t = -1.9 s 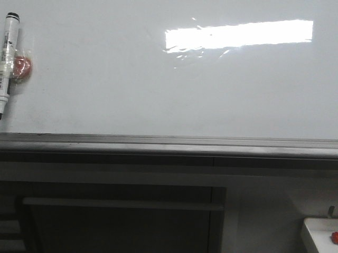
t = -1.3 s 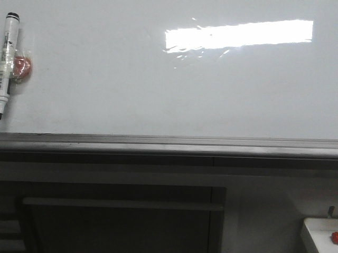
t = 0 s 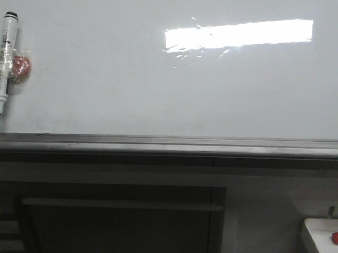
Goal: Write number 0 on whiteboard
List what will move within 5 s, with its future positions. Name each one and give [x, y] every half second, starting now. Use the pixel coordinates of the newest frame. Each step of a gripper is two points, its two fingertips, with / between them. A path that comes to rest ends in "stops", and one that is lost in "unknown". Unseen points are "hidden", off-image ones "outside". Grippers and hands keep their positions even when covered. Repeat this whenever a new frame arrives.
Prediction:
white marker with taped red magnet: [9, 64] [9, 64] [9, 64] [9, 64] [9, 64] [9, 64] [16, 66] [44, 69] [93, 76] [113, 82] [110, 79]
left gripper: outside outside [3, 53]/[0, 37] [11, 54]/[0, 37] [20, 80]/[0, 56] [25, 98]/[9, 74] [27, 104]/[17, 82] [46, 111]/[37, 93] [82, 127]/[69, 109] [96, 139]/[81, 114] [95, 139]/[80, 113]
right gripper: outside outside outside outside outside outside outside outside [263, 61]/[279, 45] [166, 74]/[187, 54] [133, 48]/[148, 39]

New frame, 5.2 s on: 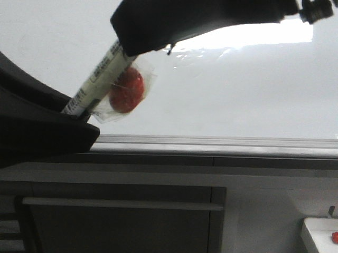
white marker with taped red magnet: [109, 77] [111, 81] [109, 79] [116, 66] [124, 46] [132, 25] [126, 31] [118, 38] [121, 20] [160, 3] [132, 47]
left gripper: [95, 139]/[79, 113] [98, 143]/[82, 115] [92, 133]/[76, 99] [73, 87]/[54, 34] outside outside outside outside outside outside outside
right gripper: [119, 38]/[132, 33] [112, 49]/[126, 42] [109, 45]/[125, 40] [118, 35]/[132, 30] [128, 20]/[141, 18] [139, 6]/[150, 5] [128, 12]/[141, 11] [116, 17]/[130, 16] [120, 2]/[133, 0] [164, 0]/[175, 0] [130, 27]/[144, 24]

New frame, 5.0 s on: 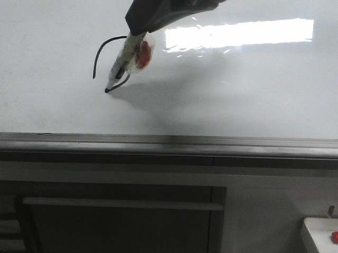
white marker with taped red magnet: [132, 47] [116, 45] [101, 42] [91, 39] [94, 35] [96, 32] [84, 29] [39, 31] [33, 54] [29, 59] [25, 63]
left gripper: outside outside outside [45, 78]/[22, 42] [91, 101]/[69, 69] [88, 91]/[74, 73] [80, 86]/[67, 69] [46, 76]/[35, 61] [40, 92]/[25, 63] [37, 90]/[22, 59] [34, 88]/[20, 55]
right gripper: [130, 27]/[144, 24] [114, 23]/[130, 19] [99, 18]/[116, 14] [88, 13]/[107, 8] [92, 7]/[112, 1] [93, 3]/[113, 0] [93, 1]/[112, 0] outside outside outside outside

